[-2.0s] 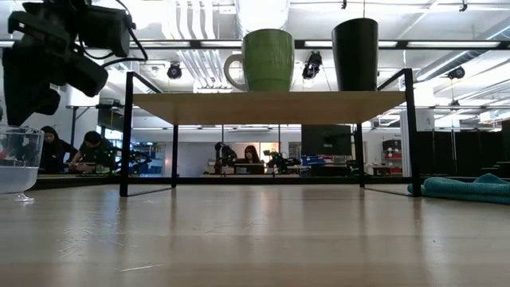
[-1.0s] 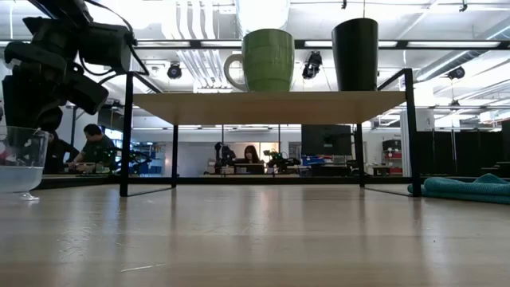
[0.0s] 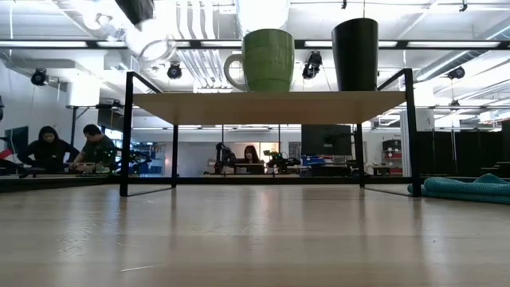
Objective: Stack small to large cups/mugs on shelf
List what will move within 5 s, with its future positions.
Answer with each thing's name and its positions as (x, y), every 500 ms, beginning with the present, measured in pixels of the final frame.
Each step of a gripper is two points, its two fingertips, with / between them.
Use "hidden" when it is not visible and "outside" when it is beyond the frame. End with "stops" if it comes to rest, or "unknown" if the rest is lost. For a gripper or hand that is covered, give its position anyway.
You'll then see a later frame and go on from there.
clear glass mug: (146, 38) (168, 57) (176, 65) (178, 66) (184, 68) (190, 69) (186, 70) (182, 70) (183, 70) (185, 69) (188, 69)
robot's left gripper: (142, 29)/(142, 29) (176, 46)/(176, 46) (185, 62)/(185, 62) (187, 64)/(187, 64) (189, 64)/(189, 64) (193, 64)/(191, 63) (194, 68)/(191, 67) (194, 72)/(191, 70) (202, 68)/(199, 67) (210, 55)/(207, 54) (212, 45)/(210, 44)

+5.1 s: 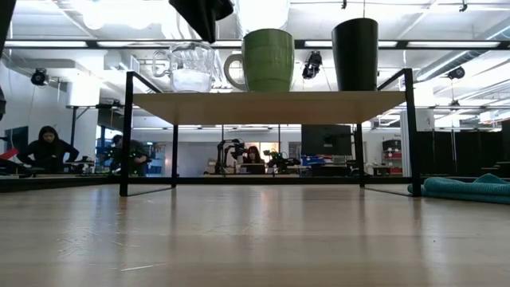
robot's left gripper: (211, 42)/(208, 41) (206, 8)/(204, 5) outside (179, 45)/(179, 45) (189, 56)/(189, 56) (192, 60)/(192, 60) (194, 64)/(194, 64) (195, 66)/(195, 66) outside outside outside

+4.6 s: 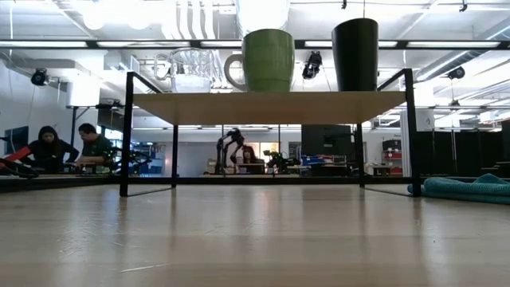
robot's left gripper: outside outside outside outside (93, 7)/(93, 7) (106, 21)/(106, 21) (119, 42)/(119, 42) (114, 60)/(114, 60) (115, 69)/(115, 69) (116, 75)/(116, 75) (117, 76)/(117, 76)
robot's right gripper: outside outside outside outside (431, 7)/(431, 7) (424, 40)/(424, 40) (422, 48)/(422, 48) stops

